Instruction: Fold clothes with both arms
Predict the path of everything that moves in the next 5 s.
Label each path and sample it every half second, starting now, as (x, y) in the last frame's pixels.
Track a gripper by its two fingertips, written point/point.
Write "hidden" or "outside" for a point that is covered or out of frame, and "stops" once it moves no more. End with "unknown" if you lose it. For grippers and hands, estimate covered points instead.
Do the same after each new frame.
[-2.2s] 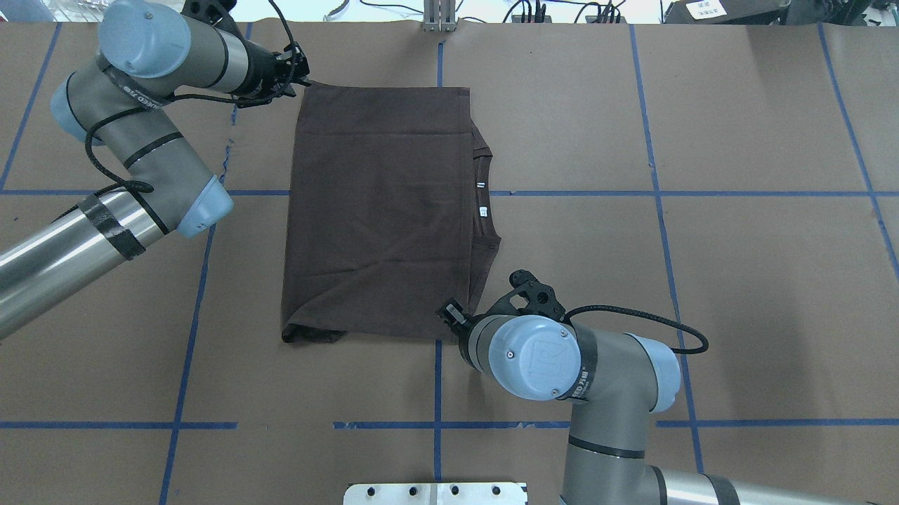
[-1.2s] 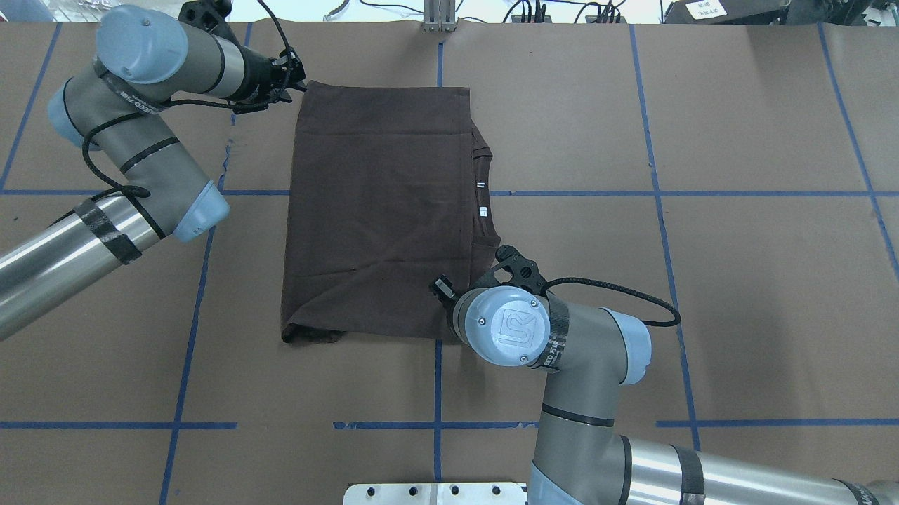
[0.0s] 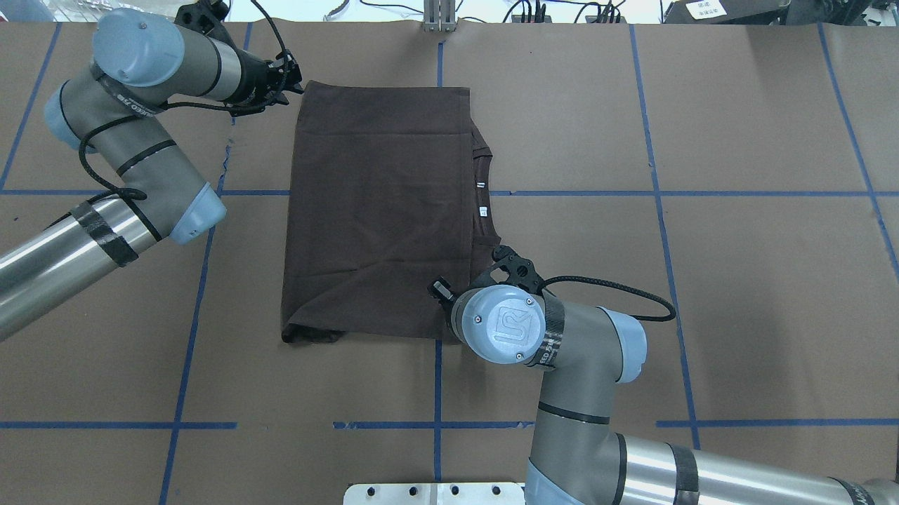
dark brown T-shirt: (385, 212) (385, 212) (385, 214) (396, 237) (418, 275) (427, 287) stops
robot's left gripper: (287, 100)/(301, 90) (287, 100)/(301, 90) (284, 101)/(296, 91) (284, 105)/(295, 95) (294, 200)/(307, 189) (295, 346)/(312, 333) (317, 411)/(338, 396) (332, 426)/(354, 411) (320, 429)/(343, 414) (322, 432)/(342, 419) (331, 423)/(332, 422)
robot's right gripper: (445, 301)/(470, 325) (449, 304)/(470, 324) (458, 314)/(461, 316) (471, 327)/(473, 328) (493, 376)/(494, 378) (505, 389)/(507, 390) stops

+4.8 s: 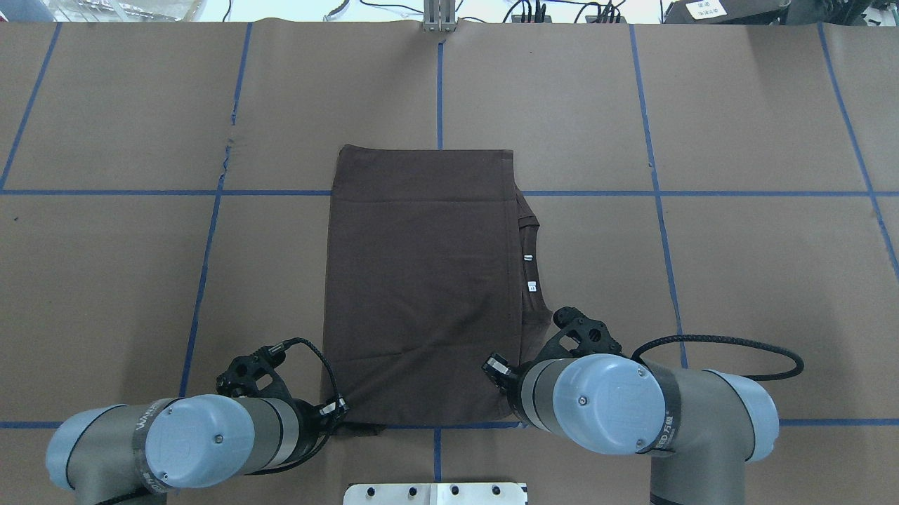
dark brown T-shirt: (428, 288) (432, 299) (439, 336) (443, 313) (447, 289) (448, 266) stops
robot's left gripper: (329, 428)/(337, 423) (328, 424)/(329, 424) (328, 454)/(329, 453) (338, 350)/(339, 349) (341, 274)/(341, 274) (328, 188)/(335, 186) (288, 142)/(328, 131) (316, 164)/(363, 140) (323, 209)/(364, 183) (342, 209)/(358, 199) (353, 230)/(366, 222)
robot's right gripper: (506, 389)/(508, 391) (517, 391)/(518, 392) (542, 405)/(544, 407) (538, 338)/(540, 340) (518, 255)/(520, 257) (492, 169)/(500, 176) (489, 102)/(529, 130) (511, 96)/(553, 126) (527, 106)/(569, 136) stops

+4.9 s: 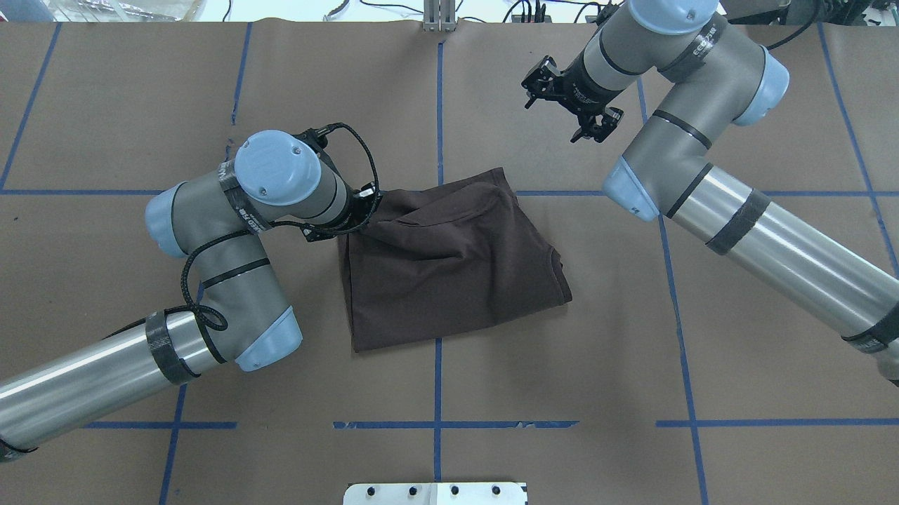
robot's left gripper: (352, 228)/(366, 220) (359, 232)/(359, 231) (338, 223)/(339, 222) (324, 226)/(331, 223) (303, 208)/(350, 186) (344, 235)/(379, 217) (365, 238)/(365, 237) (340, 203)/(341, 202) (322, 194)/(323, 194) (297, 146)/(297, 146) (273, 152)/(288, 148)
robot's right gripper: (530, 107)/(572, 138) (530, 107)/(572, 138) (531, 108)/(573, 139) (533, 108)/(574, 139) (530, 108)/(572, 139) (528, 109)/(570, 140) (530, 110)/(571, 142) (530, 118)/(571, 150) (528, 125)/(569, 156) (503, 134)/(544, 165) (448, 149)/(490, 176)

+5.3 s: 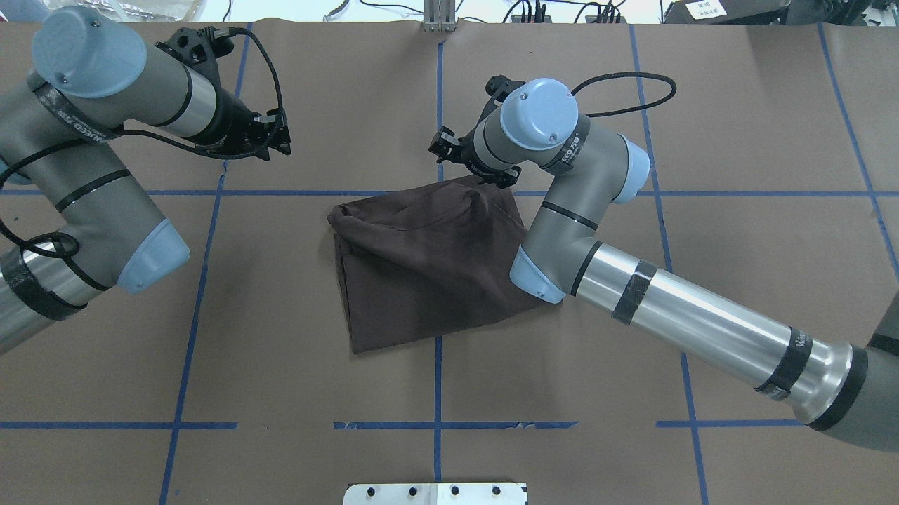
robot's right gripper: (441, 160)/(479, 179) (436, 163)/(473, 173) (434, 164)/(468, 169) (437, 169)/(470, 172) (438, 177)/(466, 179) (445, 182)/(459, 183) (456, 184)/(456, 184) (467, 165)/(467, 165) (484, 158)/(484, 158) (489, 157)/(500, 158) (542, 145)/(581, 148)

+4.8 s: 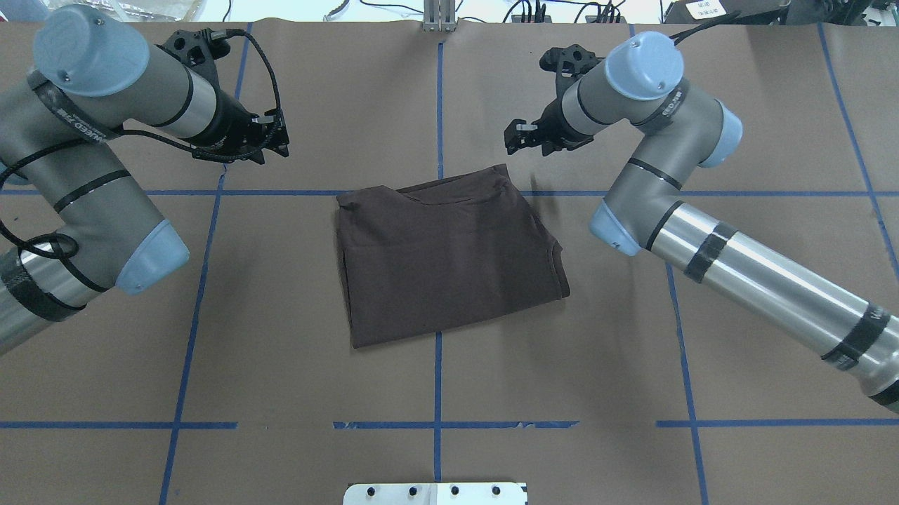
robot's left gripper: (264, 158)/(287, 152) (240, 157)/(263, 153) (110, 103)/(137, 108) outside outside outside outside outside outside outside outside
robot's right gripper: (509, 151)/(540, 152) (620, 130)/(662, 138) (754, 111)/(801, 114) (882, 103)/outside outside outside outside outside outside outside outside

